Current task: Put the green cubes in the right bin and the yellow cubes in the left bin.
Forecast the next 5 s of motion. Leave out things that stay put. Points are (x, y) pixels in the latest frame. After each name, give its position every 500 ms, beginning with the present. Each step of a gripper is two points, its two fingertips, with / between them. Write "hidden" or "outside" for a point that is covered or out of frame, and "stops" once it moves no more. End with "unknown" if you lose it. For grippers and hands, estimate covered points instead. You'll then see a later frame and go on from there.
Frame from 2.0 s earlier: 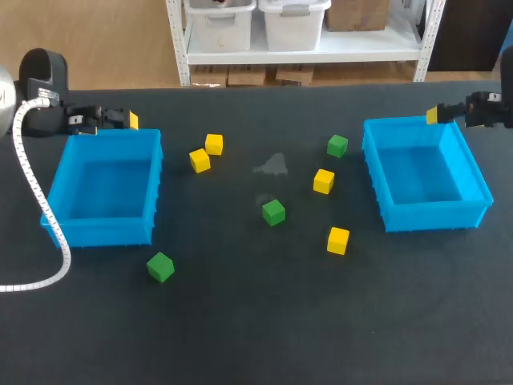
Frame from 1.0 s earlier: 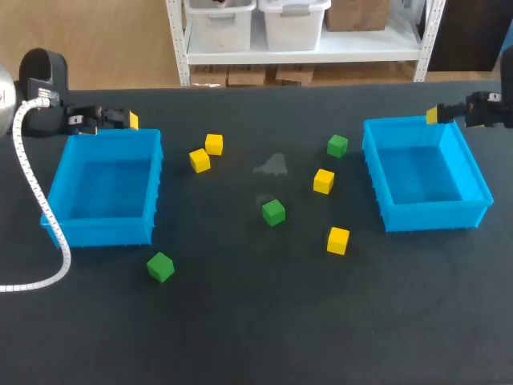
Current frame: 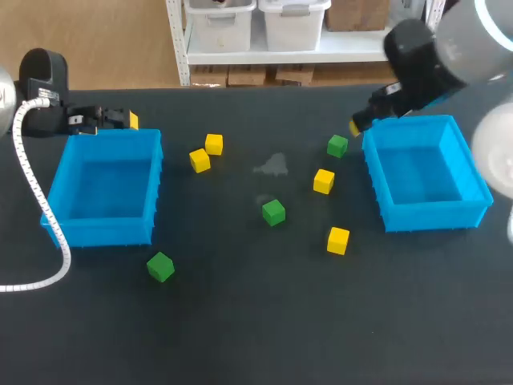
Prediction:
green cube: (273, 213) (273, 213) (273, 213) (273, 213) (273, 213) (274, 211) (282, 192) (305, 166) (341, 165) (378, 163) (399, 163)
right gripper: (353, 131)/(371, 115) (306, 157)/(336, 136) (276, 179)/(314, 155) (265, 199)/(305, 173) (258, 218)/(299, 191) (260, 224)/(292, 202) (272, 199)/(292, 186) (295, 170)/(320, 157) (330, 160)/(365, 148) (366, 151)/(411, 139) (379, 145)/(427, 130)

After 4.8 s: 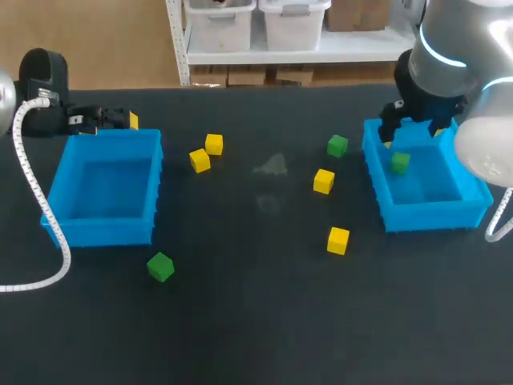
green cube: (337, 146) (337, 146) (337, 146) (337, 146) (337, 146) (337, 146) (340, 144) (343, 127) (365, 109) (400, 104) (426, 128)
right gripper: (387, 145)/(438, 133) (367, 144)/(411, 126) (347, 142)/(383, 119) (333, 143)/(364, 117) (328, 147)/(359, 122) (325, 152)/(354, 128) (330, 152)/(351, 134) (334, 132)/(352, 119) (354, 113)/(374, 100) (389, 108)/(412, 96) (415, 131)/(438, 120)

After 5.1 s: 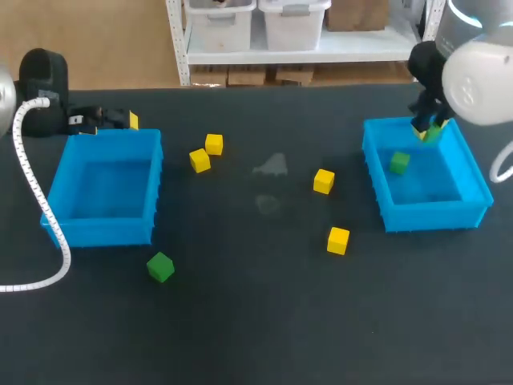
green cube: (430, 132) (428, 153) (428, 153) (428, 153) (428, 153) hidden hidden hidden hidden hidden hidden
right gripper: (419, 136)/(442, 124) (402, 144)/(443, 122) (374, 149)/(403, 116) (345, 157)/(364, 114) (309, 174)/(329, 130) (279, 192)/(302, 147) (249, 209)/(275, 164) (227, 223)/(255, 179) (211, 236)/(240, 194) (188, 247)/(218, 206) (174, 257)/(207, 216)

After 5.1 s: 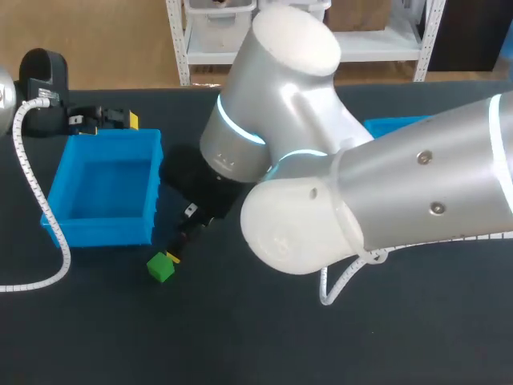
green cube: (160, 267) (160, 267) (160, 267) (160, 267) (162, 267) (170, 253) (201, 213) (256, 158) (335, 139) (415, 120) (422, 142)
right gripper: (172, 259)/(204, 218) (155, 268)/(196, 228) (153, 274)/(195, 235) (149, 281)/(191, 242) (153, 282)/(186, 252) (164, 265)/(185, 246) (193, 225)/(213, 208) (247, 168)/(269, 152) (325, 147)/(349, 136) (403, 127)/(430, 120) (401, 131)/(441, 124)

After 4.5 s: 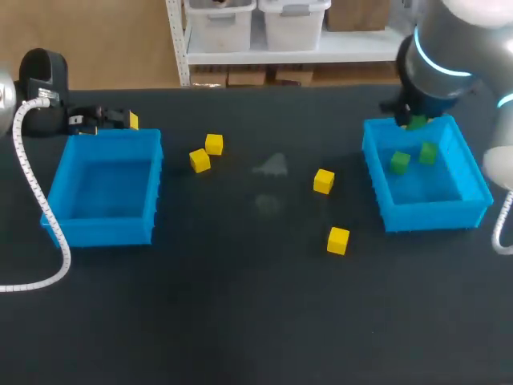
green cube: (415, 120) (422, 142) (429, 164) (431, 173) stops
left gripper: (137, 123)/(134, 119) (137, 123)/(134, 119) (137, 123)/(134, 119) (137, 123)/(134, 119) (141, 122)/(135, 117) (158, 120)/(142, 108) (180, 127)/(152, 108) (195, 143)/(163, 119) (202, 154)/(172, 129) (208, 159)/(179, 136) (209, 166)/(181, 141)
right gripper: (403, 127)/(430, 120) (401, 131)/(441, 124) (399, 136)/(452, 128) (398, 138)/(456, 130) stops

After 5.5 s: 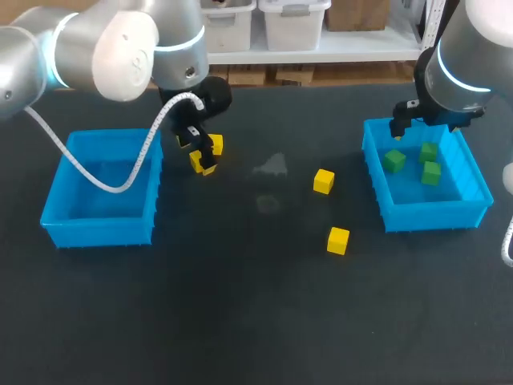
yellow cube: (200, 160) (200, 160) (200, 161) (192, 146) (156, 122) (121, 135) (125, 173) (126, 180) stops
left gripper: (210, 171)/(184, 145) (213, 173)/(188, 147) (210, 170)/(191, 151) (199, 157)/(185, 141) (166, 133)/(147, 117) (132, 135)/(105, 119) (135, 149)/(94, 127) (156, 142)/(130, 115) (183, 139)/(175, 102) (205, 149)/(205, 113) (209, 159)/(212, 126)

